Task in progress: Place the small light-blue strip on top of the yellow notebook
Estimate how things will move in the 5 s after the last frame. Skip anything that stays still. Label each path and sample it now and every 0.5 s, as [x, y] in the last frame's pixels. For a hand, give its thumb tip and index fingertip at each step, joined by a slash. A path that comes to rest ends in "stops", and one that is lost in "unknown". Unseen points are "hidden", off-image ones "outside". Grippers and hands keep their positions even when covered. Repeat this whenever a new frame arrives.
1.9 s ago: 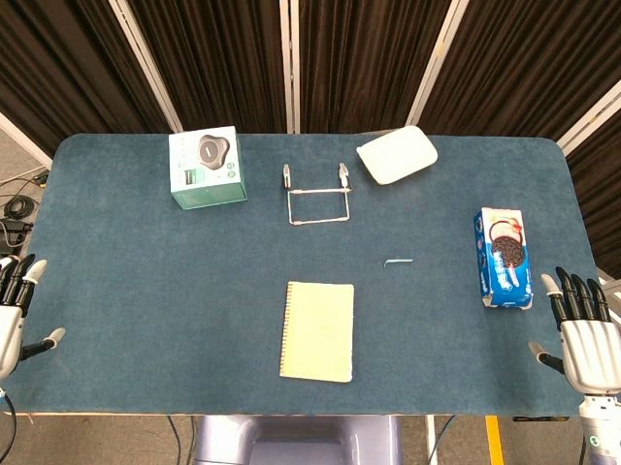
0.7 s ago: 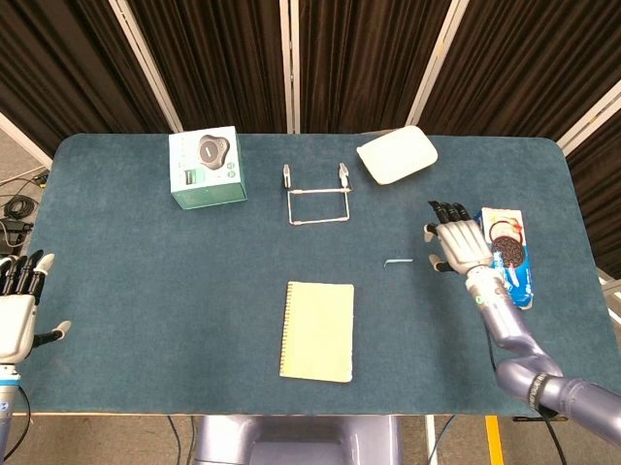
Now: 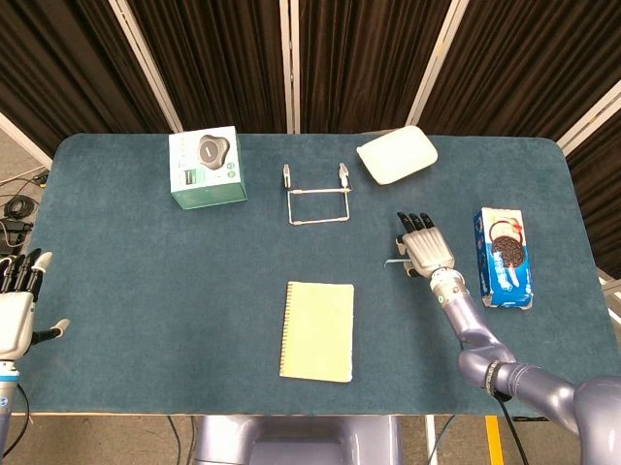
small light-blue strip: [398, 262] [398, 262] [393, 264] [351, 294] [328, 313] [321, 312] stops
left robot hand: [68, 321]/[50, 254] [65, 321]/[48, 253] [65, 320]/[45, 252] [68, 321]/[49, 252] [69, 321]/[50, 252] [69, 321]/[51, 252] [106, 313]/[103, 250] [181, 304]/[203, 271] [260, 319]/[286, 296] [295, 331]/[321, 309] [300, 336]/[327, 316]
right robot hand: [406, 264]/[402, 253] [403, 264]/[400, 256] [397, 266]/[394, 259] [354, 294]/[343, 279] [331, 313]/[319, 300] [325, 314]/[297, 279] [377, 302]/[346, 253] [471, 312]/[461, 251] [510, 316]/[512, 249] [520, 316]/[527, 248] [523, 315]/[530, 246]

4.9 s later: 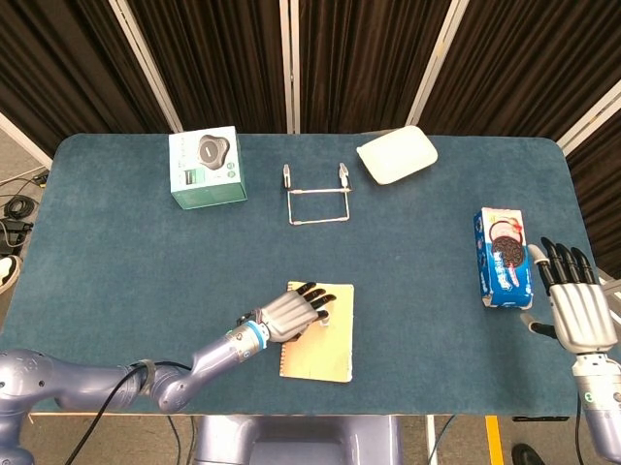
left robot hand: [300, 335]/[327, 315] [302, 339]/[328, 319] [303, 341]/[329, 321] [303, 342]/[330, 322] [302, 341]/[329, 321] [298, 343]/[324, 323] [295, 344]/[322, 324] [298, 340]/[324, 319] [300, 344]/[326, 324] [302, 344]/[328, 324] [303, 317]/[330, 289]

